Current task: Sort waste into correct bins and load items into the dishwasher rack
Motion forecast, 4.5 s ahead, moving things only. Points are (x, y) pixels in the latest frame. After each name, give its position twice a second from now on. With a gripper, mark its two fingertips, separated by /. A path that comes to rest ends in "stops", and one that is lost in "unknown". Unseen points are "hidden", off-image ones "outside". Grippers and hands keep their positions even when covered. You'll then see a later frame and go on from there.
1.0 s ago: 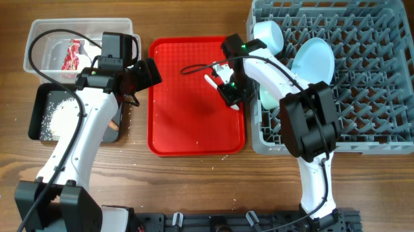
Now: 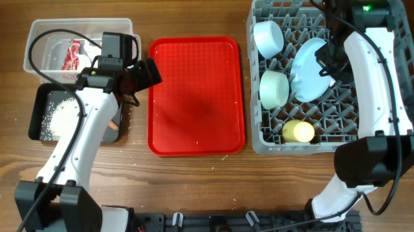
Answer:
white plastic utensil: (334, 80) (341, 103) (337, 117) stops
robot's left gripper: (125, 84)/(155, 72) (125, 84)/(155, 72) (125, 84)/(155, 72) (125, 84)/(155, 72) (125, 84)/(155, 72) (118, 73)/(151, 62) (108, 116)/(140, 113) (102, 116)/(135, 116) (107, 120)/(139, 118) (110, 124)/(141, 121)
robot's right gripper: (338, 75)/(339, 76) (339, 107)/(340, 108) (331, 90)/(361, 112) (311, 102)/(350, 99) (291, 119)/(324, 116) stops

